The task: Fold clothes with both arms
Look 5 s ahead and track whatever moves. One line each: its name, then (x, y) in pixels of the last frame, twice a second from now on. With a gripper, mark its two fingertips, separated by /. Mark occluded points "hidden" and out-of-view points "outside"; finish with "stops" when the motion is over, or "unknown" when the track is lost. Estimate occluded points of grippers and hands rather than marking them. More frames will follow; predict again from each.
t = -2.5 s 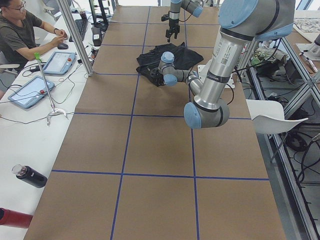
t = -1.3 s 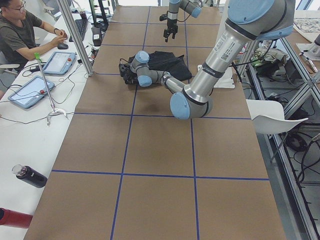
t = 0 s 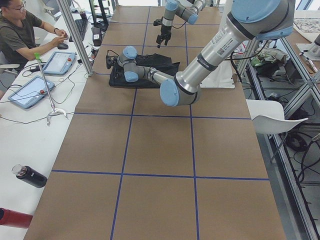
robot's left gripper: (115, 77)/(114, 66) (124, 78)/(123, 66) (126, 81)/(126, 69) (129, 85)/(128, 73) (131, 88)/(130, 76) stops
robot's right gripper: (159, 48)/(166, 46) (165, 54)/(169, 51) (173, 58)/(171, 54) (179, 62)/(175, 57) (180, 64)/(177, 60) (180, 65)/(176, 62) (177, 64)/(177, 64) (172, 59)/(172, 59) (173, 55)/(173, 55) (177, 55)/(176, 54) (176, 54)/(175, 52)

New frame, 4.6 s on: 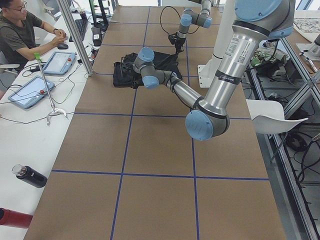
robot's left gripper: (132, 87)/(130, 75) (132, 88)/(130, 76) (132, 89)/(130, 77) (132, 91)/(129, 79) (132, 91)/(129, 79) (132, 91)/(129, 79) (132, 91)/(129, 79) (132, 90)/(129, 78) (132, 90)/(129, 79) (137, 83)/(133, 72) (159, 76)/(152, 65)
robot's right gripper: (177, 54)/(177, 54) (175, 54)/(174, 51) (171, 57)/(171, 55) (168, 57)/(172, 54) (167, 57)/(171, 54) (167, 58)/(170, 54) (166, 57)/(169, 54) (167, 57)/(168, 55) (168, 56)/(168, 56) (168, 53)/(169, 52) (169, 52)/(169, 51)

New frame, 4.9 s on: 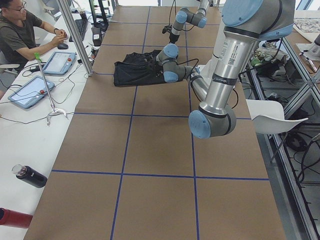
black t-shirt: (148, 68) (148, 68) (148, 68) (148, 68) (148, 68) (149, 67) (148, 67) (142, 68) (137, 69) (135, 70) (132, 71)
robot's left gripper: (155, 76)/(148, 65) (174, 79)/(167, 70) (179, 82)/(172, 74) (180, 82)/(174, 76) (180, 80)/(175, 75) (179, 77)/(179, 76) (179, 67)/(179, 67) (160, 63)/(160, 63) (136, 70)/(135, 70) (114, 79)/(114, 77) (111, 81)/(106, 70)
robot's right gripper: (169, 52)/(169, 51) (169, 52)/(169, 51) (169, 51)/(169, 51) (169, 51)/(169, 51) (169, 52)/(169, 51) (169, 52)/(169, 51) (171, 48)/(171, 48) (163, 47)/(164, 47) (150, 47)/(150, 47) (134, 55)/(135, 54) (127, 53)/(132, 48)

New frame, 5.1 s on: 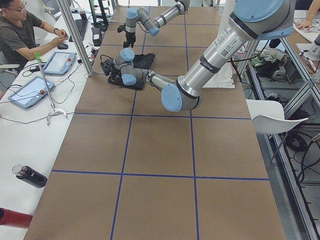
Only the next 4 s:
robot's left gripper: (111, 80)/(106, 69) (116, 80)/(115, 68) (118, 95)/(124, 83) (123, 129)/(133, 118) (134, 153)/(144, 139) (140, 160)/(148, 145) (143, 165)/(150, 148) (141, 162)/(149, 146) (141, 161)/(148, 144)
robot's right gripper: (127, 52)/(133, 48) (133, 41)/(137, 36) (139, 25)/(140, 20) (146, 14)/(146, 9) (155, 9)/(154, 4) stops

